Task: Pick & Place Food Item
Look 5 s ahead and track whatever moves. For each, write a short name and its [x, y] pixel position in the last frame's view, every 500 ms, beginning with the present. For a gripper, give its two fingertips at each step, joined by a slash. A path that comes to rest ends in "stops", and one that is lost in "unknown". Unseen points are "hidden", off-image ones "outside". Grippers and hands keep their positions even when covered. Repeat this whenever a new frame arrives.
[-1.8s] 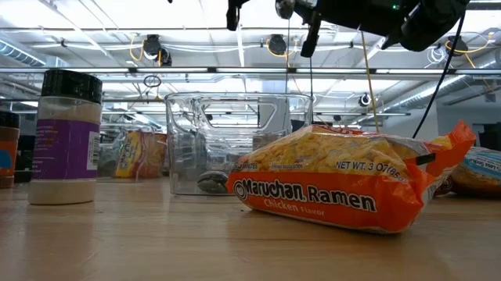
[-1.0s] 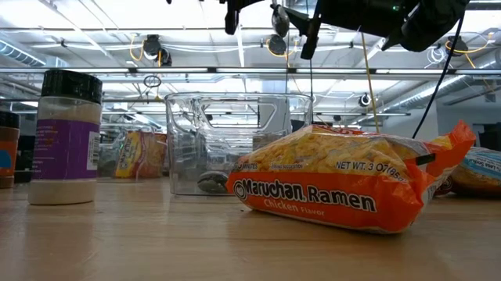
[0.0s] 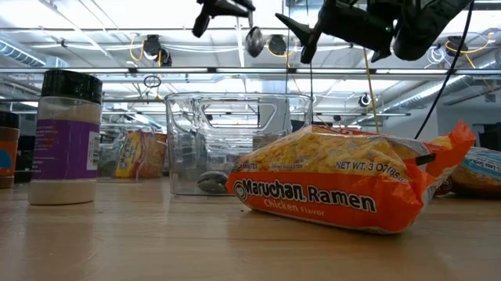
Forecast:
metal spoon: [254, 37] [246, 51] [240, 86] [236, 105] [238, 113] [240, 122] [236, 138] [230, 156] [229, 159] [218, 172] [209, 181]
robot's left gripper: [253, 14]/[255, 9] [242, 41]/[245, 37] [244, 85]/[248, 82] [239, 103]/[243, 100] [239, 93]/[243, 91] [248, 121]/[253, 120] [242, 136]/[247, 135] [241, 154]/[246, 154] [241, 157]/[246, 156] [242, 158]/[250, 156] [238, 158]/[253, 156]
robot's right gripper: outside/[275, 14] outside outside outside/[317, 1] outside/[318, 12] outside/[320, 22] outside/[322, 24] [330, 1]/[325, 30] stops

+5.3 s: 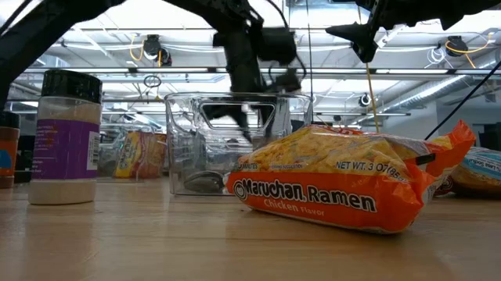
robot's left gripper: [250, 141]/[266, 136] [299, 20]/[308, 7] outside outside outside outside outside [176, 2]/outside [179, 7]/outside [181, 3]/outside outside
robot's right gripper: [330, 2]/[325, 30] [330, 1]/[325, 30] [330, 1]/[325, 29] [330, 1]/[325, 29] [330, 1]/[325, 30] [330, 1]/[325, 29] [330, 0]/[325, 29] [330, 0]/[325, 29] [330, 0]/[325, 29] outside/[319, 17] outside

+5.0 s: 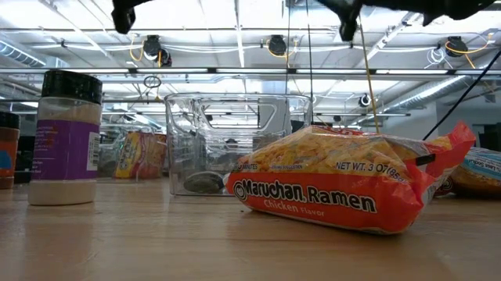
spice jar with orange label: [2, 149] [2, 149] [2, 149] [2, 149] [2, 149] [2, 149] [2, 149] [2, 149] [2, 149] [19, 125] [85, 80]
robot's left gripper: outside [77, 48]/[74, 36] [41, 69]/[39, 63] [3, 99]/outside [3, 107]/outside [9, 110]/outside outside outside outside [2, 101]/outside [66, 55]/[57, 38]
robot's right gripper: outside outside outside/[253, 9] outside/[255, 7] outside/[255, 7] outside/[255, 7] outside/[256, 10] stops

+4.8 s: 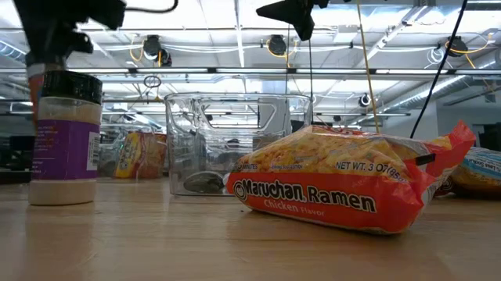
spice jar with orange label: [49, 91] [141, 63] [164, 82] [188, 102] [211, 121] [210, 135] [209, 147] [210, 150] [212, 153] stops
robot's left gripper: [42, 71]/[28, 55] [127, 48]/[123, 33] [201, 55]/[202, 47] [203, 89]/[207, 84] [203, 106]/[205, 104] [202, 124]/[201, 123] [206, 129]/[205, 128] [206, 138]/[205, 138] [205, 139]/[205, 139] [214, 128]/[214, 129] [216, 87]/[220, 89]
robot's right gripper: outside/[257, 12] outside/[257, 12] [274, 22]/[275, 47] [285, 43]/[286, 62] [292, 52]/[293, 69] [287, 58]/[292, 73] [287, 58]/[292, 74] [288, 59]/[293, 75] [292, 70]/[297, 85] [288, 71]/[292, 90] [287, 60]/[291, 83]

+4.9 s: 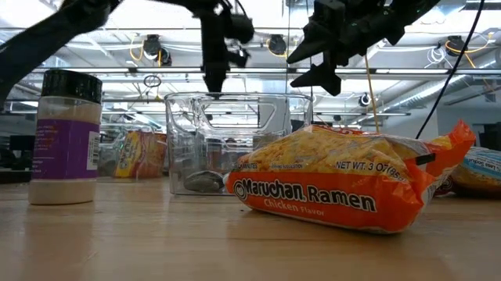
robot's left gripper: [214, 100]/[216, 102] [209, 5]/outside outside [203, 4]/outside outside outside outside outside outside outside outside
robot's right gripper: [286, 63]/[290, 85] [286, 47]/[289, 72] outside/[289, 23] outside/[290, 23] outside outside [309, 78]/[320, 83] [313, 140]/[320, 139] [312, 170]/[321, 172] [318, 179]/[329, 179] [307, 183]/[319, 183]

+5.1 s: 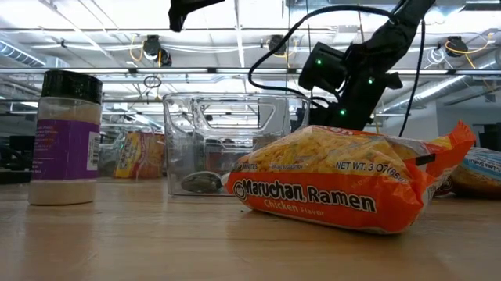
metal spoon: hidden hidden hidden hidden [300, 17] [270, 4] [259, 2] [256, 4] [250, 3] [243, 1] [265, 7]
robot's left gripper: outside outside outside [226, 4]/outside [244, 7]/outside [251, 10]/outside [251, 7]/outside outside outside outside outside
robot's right gripper: [308, 186]/[320, 187] [322, 191]/[326, 190] [340, 180]/[340, 180] [316, 89]/[316, 89] [285, 8]/[285, 8] outside outside outside/[248, 0] outside/[248, 1] outside outside

